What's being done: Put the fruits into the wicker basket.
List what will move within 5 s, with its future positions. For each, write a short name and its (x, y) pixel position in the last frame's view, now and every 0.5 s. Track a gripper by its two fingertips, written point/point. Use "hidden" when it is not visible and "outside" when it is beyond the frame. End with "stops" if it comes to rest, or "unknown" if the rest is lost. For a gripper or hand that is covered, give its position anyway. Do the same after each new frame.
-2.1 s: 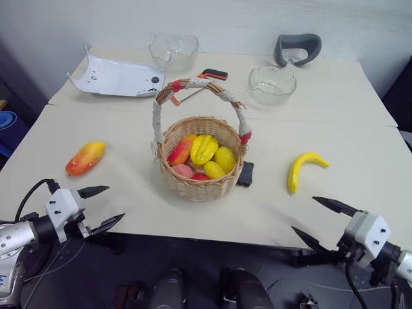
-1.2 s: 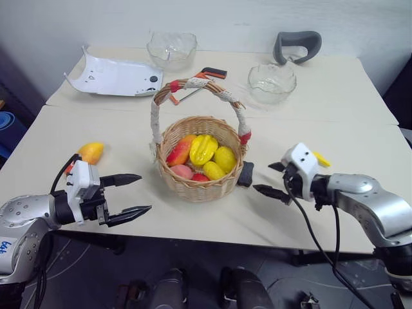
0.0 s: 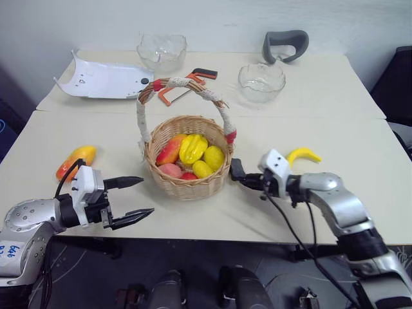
dark grey eraser: (237, 170) (245, 178) (246, 179) (292, 181) (358, 183) (362, 189) hidden (357, 187) hidden hidden hidden
red and yellow mango: (77, 164) (75, 164) (75, 164) (80, 162) (82, 162) (78, 163) (75, 164) (70, 165) (64, 165) (121, 164) (167, 151)
yellow banana: (295, 164) (294, 164) (295, 164) (299, 165) (299, 166) (296, 165) (293, 166) (288, 165) (284, 163) (287, 164) (288, 164)
wicker basket: (187, 147) (186, 148) (187, 148) (191, 147) (192, 148) (189, 149) (186, 150) (180, 150) (174, 150) (178, 150) (180, 149)
left gripper: (144, 180)/(155, 209) (146, 182)/(155, 212) (151, 184)/(159, 216) (168, 183)/(175, 218) (169, 179)/(177, 213) (98, 191)/(116, 211) (22, 187)/(52, 193) (46, 158)/(72, 168) (54, 166)/(76, 174) (110, 160)/(128, 179) (135, 139)/(151, 165)
right gripper: (240, 175)/(238, 180) (261, 178)/(256, 190) (247, 167)/(235, 184) (288, 172)/(283, 179) (358, 166)/(345, 177) (326, 156)/(305, 184) (256, 146)/(241, 190) (250, 135)/(232, 177) (260, 135)/(240, 174) (278, 152)/(260, 185) (303, 184)/(283, 209)

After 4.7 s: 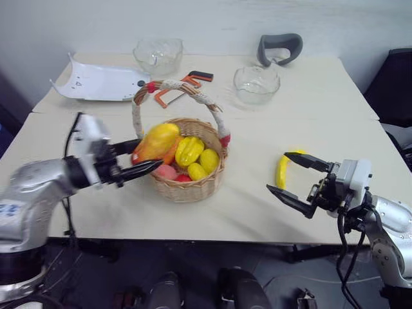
red and yellow mango: (156, 144) (175, 156) (180, 161) (179, 161) (178, 161) (177, 161) (178, 161) (176, 161) (175, 161) stops
yellow banana: (290, 165) (287, 164) (285, 162) (278, 161) (265, 159) (259, 158) (255, 170) (242, 201) (214, 199) (176, 175) (145, 155)
wicker basket: (182, 149) (179, 149) (175, 150) (173, 150) (172, 150) (172, 150) (172, 150) (170, 150) (168, 150) (166, 151) (164, 151)
left gripper: (144, 140)/(164, 161) (128, 138)/(142, 167) (128, 151)/(136, 184) (132, 163)/(138, 199) (132, 169)/(138, 204) (132, 170)/(139, 204) (132, 170)/(139, 204) (127, 172)/(135, 205) (122, 169)/(132, 201) (117, 163)/(129, 194) (115, 160)/(127, 189)
right gripper: (283, 154)/(266, 185) (316, 205)/(294, 225) (312, 184)/(287, 194) (283, 159)/(265, 167) (263, 182)/(258, 190) (264, 169)/(254, 181) (264, 169)/(252, 185) (264, 202)/(258, 220) (258, 194)/(253, 212) (249, 157)/(242, 177) (232, 123)/(225, 144)

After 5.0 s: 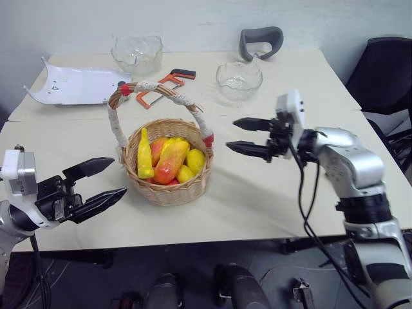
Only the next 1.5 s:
red and yellow mango: (172, 162) (210, 148) (247, 134) (277, 123)
yellow banana: (145, 155) (186, 139) (227, 123) (259, 110)
wicker basket: (164, 151) (205, 137) (247, 124) (281, 113)
left gripper: (115, 160)/(127, 189) (129, 157)/(139, 187) (143, 154)/(150, 184) (154, 153)/(160, 183)
right gripper: (232, 123)/(225, 144) (261, 121)/(255, 135) (290, 119)/(284, 127) (315, 118)/(302, 125)

